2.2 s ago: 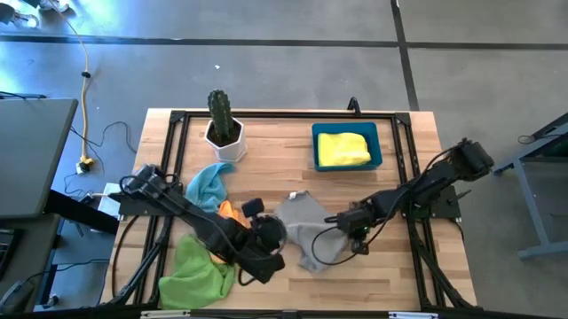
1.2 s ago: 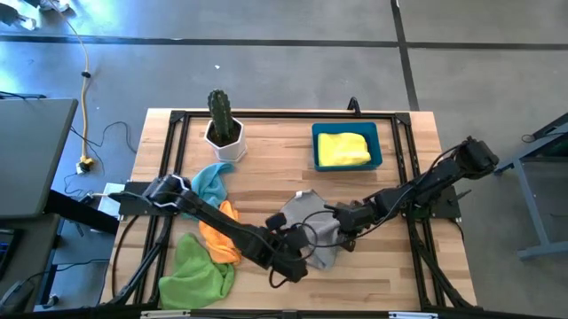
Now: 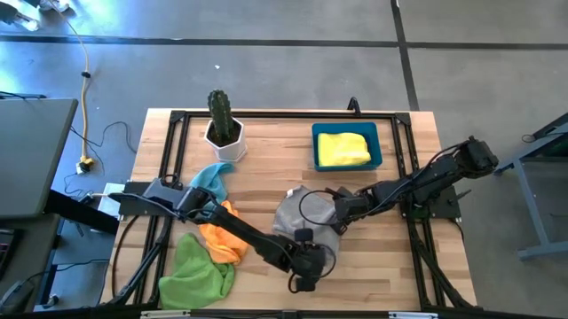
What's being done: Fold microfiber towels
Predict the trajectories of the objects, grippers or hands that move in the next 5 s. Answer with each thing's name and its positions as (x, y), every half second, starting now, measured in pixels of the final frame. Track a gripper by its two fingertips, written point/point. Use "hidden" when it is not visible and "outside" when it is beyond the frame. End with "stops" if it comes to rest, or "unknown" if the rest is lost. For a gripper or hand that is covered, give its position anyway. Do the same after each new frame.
gray microfiber towel: (307, 225) (307, 224) (307, 223) (305, 220) (309, 215) (314, 210) (318, 206) (321, 197) (317, 187) (311, 205) (316, 211)
robot's left gripper: (317, 256)/(317, 262) (316, 252)/(316, 257) (315, 254)/(314, 260) (304, 251)/(304, 252) (296, 252)/(296, 252) (289, 238)/(289, 238) (279, 220)/(279, 220) (283, 194)/(283, 194) (281, 171)/(281, 171) (284, 196)/(284, 196) (281, 203)/(281, 203)
robot's right gripper: (337, 218)/(337, 218) (338, 224)/(338, 224) (338, 226)/(338, 226) (338, 226)/(338, 226) (335, 223)/(335, 223) (334, 199)/(334, 199) (346, 192)/(346, 192) (345, 176)/(345, 176) (350, 160)/(350, 160) (348, 176)/(348, 176) (344, 182)/(344, 182)

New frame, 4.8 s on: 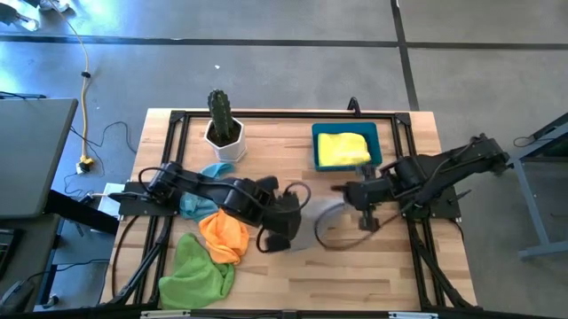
gray microfiber towel: (312, 223) (321, 191) (308, 188) (310, 233) (306, 235) (304, 235) (304, 235) (302, 234) (302, 233) (302, 230) (305, 225)
robot's left gripper: (283, 216)/(283, 216) (283, 177)/(283, 177) (279, 205)/(279, 205) (286, 265)/(286, 265) (269, 247)/(269, 247) (270, 238)/(270, 238) (263, 232)/(263, 232) (255, 224)/(261, 231) (262, 244)/(264, 252) (261, 251)/(264, 256) (258, 254)/(260, 260)
robot's right gripper: (351, 204)/(351, 204) (345, 164)/(345, 164) (352, 194)/(352, 194) (353, 244)/(353, 244) (337, 219)/(337, 219) (330, 210)/(330, 210) (330, 211)/(330, 210) (329, 215)/(330, 207) (328, 226)/(330, 219) (334, 221)/(337, 215) (328, 211)/(331, 204)

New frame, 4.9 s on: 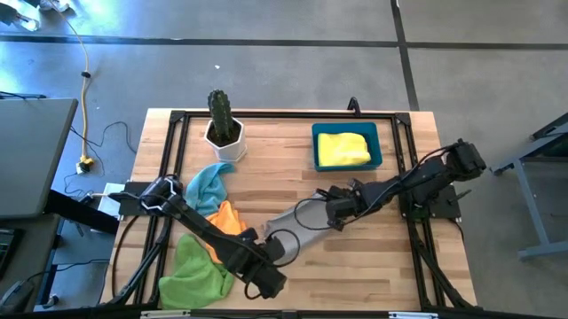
gray microfiber towel: (304, 226) (307, 223) (307, 223) (307, 223) (307, 223) (307, 223) (308, 221) (313, 212) (320, 203) (333, 200) (346, 196)
robot's left gripper: (265, 259)/(268, 264) (244, 262)/(245, 268) (235, 268)/(235, 275) (234, 268)/(234, 275) (235, 267)/(235, 274) (237, 265)/(236, 272) (241, 261)/(240, 268) (247, 252)/(247, 259) (253, 241)/(254, 248) (256, 237)/(256, 243) (258, 232)/(259, 239)
robot's right gripper: (334, 208)/(337, 201) (296, 234)/(297, 226) (289, 262)/(288, 254) (280, 265)/(279, 257) (284, 259)/(283, 251) (285, 256)/(284, 251) (286, 253)/(286, 253) (303, 211)/(303, 211) (321, 192)/(321, 192) (351, 179)/(351, 179) (368, 187)/(368, 187)

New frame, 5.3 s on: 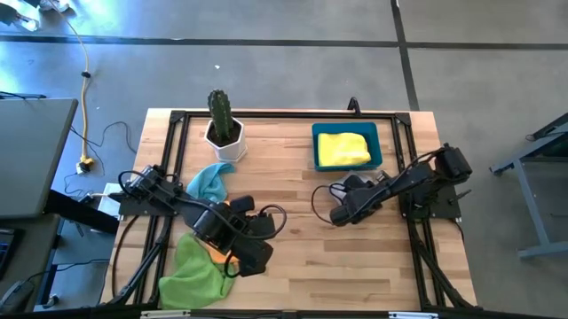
gray microfiber towel: (354, 194) (361, 202) (362, 207) (362, 207) (361, 207) (360, 208) (362, 208) (347, 216) (328, 223) stops
robot's left gripper: (260, 232)/(261, 239) (260, 233)/(262, 239) (262, 235)/(263, 242) (260, 239)/(262, 246) (261, 240)/(262, 247) (258, 245)/(260, 251) (257, 247)/(258, 253) (256, 247)/(258, 253) (258, 246)/(259, 252) (281, 244)/(284, 253) (291, 246)/(296, 255)
robot's right gripper: (370, 187)/(370, 187) (381, 202)/(381, 202) (380, 208)/(382, 205) (387, 209)/(391, 202) (378, 215)/(381, 208) (340, 230)/(343, 223) (361, 215)/(364, 209) (341, 227)/(344, 222) (314, 230)/(315, 225) (351, 236)/(347, 224) (352, 237)/(348, 227)

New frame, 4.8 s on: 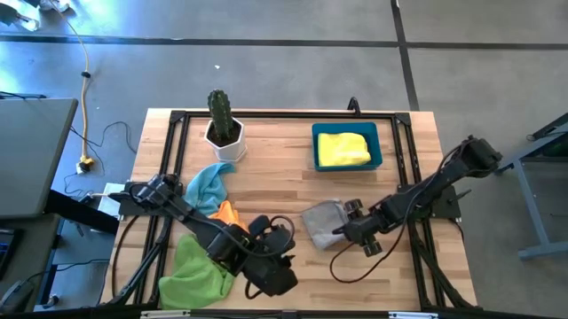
gray microfiber towel: (326, 223) (326, 223) (326, 223) (327, 223) (325, 220) (331, 179) (340, 138) (341, 139) (342, 140) (342, 142) (343, 144)
robot's left gripper: (289, 245)/(294, 255) (291, 247)/(296, 255) (291, 247)/(296, 255) (291, 247)/(296, 255) (282, 251)/(286, 260) (256, 228)/(260, 237) (259, 214)/(260, 224) (263, 199)/(265, 208) stops
robot's right gripper: (353, 239)/(348, 228) (349, 241)/(343, 232) (346, 240)/(342, 230) (342, 234)/(342, 233) (339, 224)/(339, 224) (335, 175)/(335, 175) (346, 125)/(346, 125) (344, 106)/(344, 106) (347, 148)/(347, 148) (347, 158)/(347, 158) (353, 164)/(353, 159)

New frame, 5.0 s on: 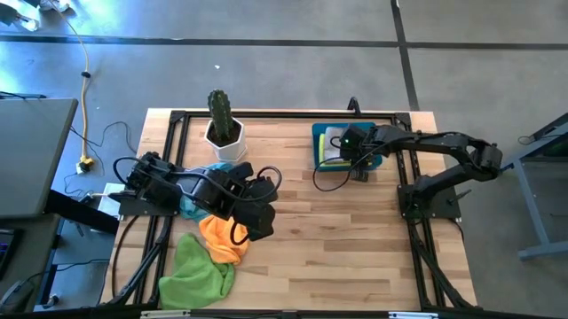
orange microfiber towel: (224, 233) (224, 233) (224, 233) (225, 234) (226, 234) (230, 235) (249, 230) (251, 229) (267, 227) (286, 226) (294, 225)
robot's left gripper: (264, 195)/(267, 204) (261, 206)/(264, 215) (241, 219)/(245, 227) (221, 236)/(226, 242) (229, 230)/(235, 235) (238, 229)/(244, 232) (288, 224)/(292, 228) (254, 242)/(257, 247) (251, 237)/(254, 244) (299, 233)/(301, 239) (291, 229)/(293, 237)
robot's right gripper: (353, 164)/(353, 159) (346, 161)/(349, 154) (325, 200)/(327, 192) (326, 219)/(328, 210) (331, 234)/(332, 225) (335, 241)/(335, 231) (335, 241)/(335, 231) (335, 240)/(334, 230) (332, 230)/(332, 220) (329, 223)/(331, 214) (315, 226)/(319, 219)

